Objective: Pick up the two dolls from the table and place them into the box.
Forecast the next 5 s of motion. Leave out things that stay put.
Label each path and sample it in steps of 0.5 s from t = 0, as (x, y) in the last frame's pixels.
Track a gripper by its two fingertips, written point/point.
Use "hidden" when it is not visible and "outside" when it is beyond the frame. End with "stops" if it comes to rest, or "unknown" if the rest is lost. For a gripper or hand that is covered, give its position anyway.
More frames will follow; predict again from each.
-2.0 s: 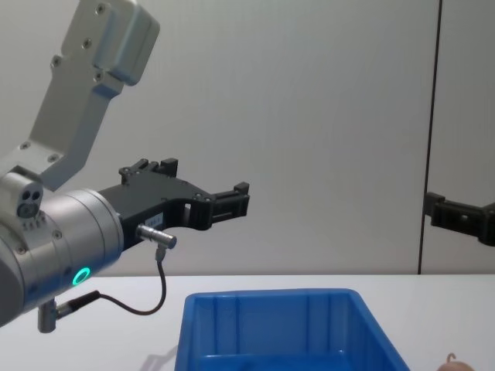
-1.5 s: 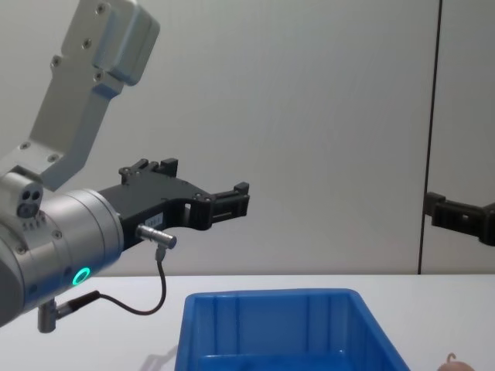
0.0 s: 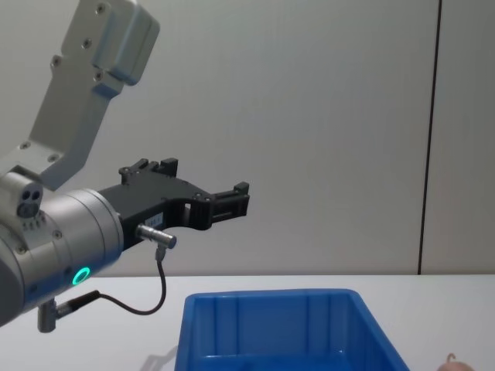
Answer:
brown toy lion: hidden hidden hidden hidden hidden (480, 232) (404, 280) (328, 329) (274, 361) (261, 365) (261, 365)
robot's right gripper: outside outside outside outside outside outside (393, 238)/(415, 223) (316, 268)/(336, 253) (288, 279)/(326, 251) (330, 265)/(376, 236) (401, 295)/(452, 264)

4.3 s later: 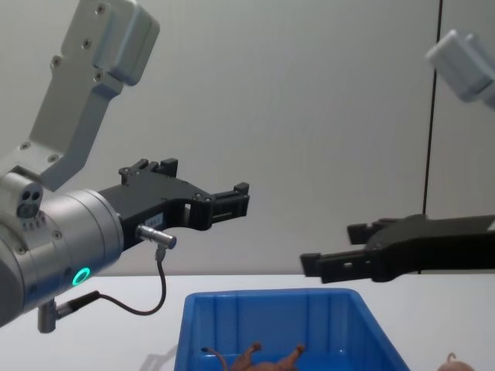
brown toy lion: (261, 365) (261, 365) (261, 365) (261, 365) (261, 365) (261, 365) (261, 365) (261, 365) (261, 365) (259, 365) (249, 363)
pink toy pig: (456, 366) (456, 366) (456, 366) (456, 366) (456, 366) (455, 357) (453, 340) (452, 324) (405, 261) (348, 256) (327, 369)
robot's right gripper: (306, 267)/(351, 237) (374, 278)/(423, 249) (430, 321)/(482, 289) (450, 362)/outside outside outside outside (453, 359)/(474, 346) (389, 262)/(409, 250) (333, 246)/(352, 233) (305, 269)/(343, 241)

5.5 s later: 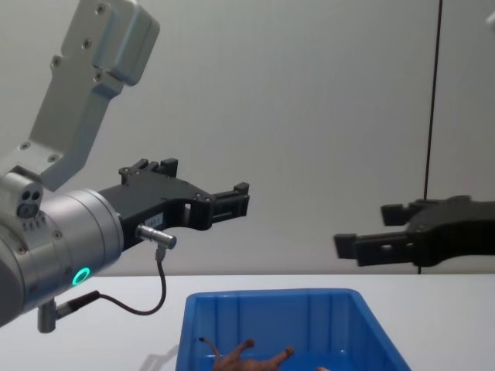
robot's left gripper: (160, 165)/(227, 189) (157, 168)/(224, 192) (100, 199)/(170, 225) (49, 236)/(119, 263) (54, 280)/(117, 308) (58, 320)/(117, 351) (64, 350)/outside outside outside (74, 361)/outside (136, 253)/(158, 266)
robot's right gripper: (340, 248)/(384, 218) (386, 254)/(428, 224) (399, 256)/(441, 226) (403, 257)/(445, 226) stops

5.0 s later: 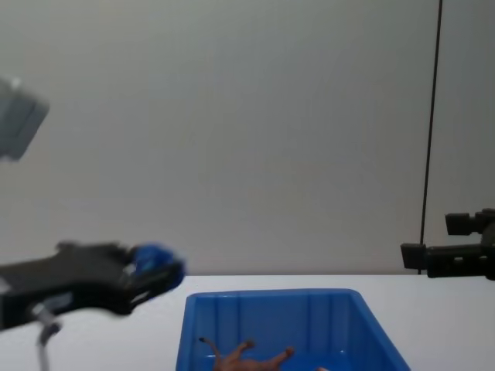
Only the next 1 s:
blue toy: (156, 267) (245, 320) (316, 362)
robot's left gripper: (136, 253)/(158, 266) (244, 195)/(277, 209) (274, 185)/(336, 210)

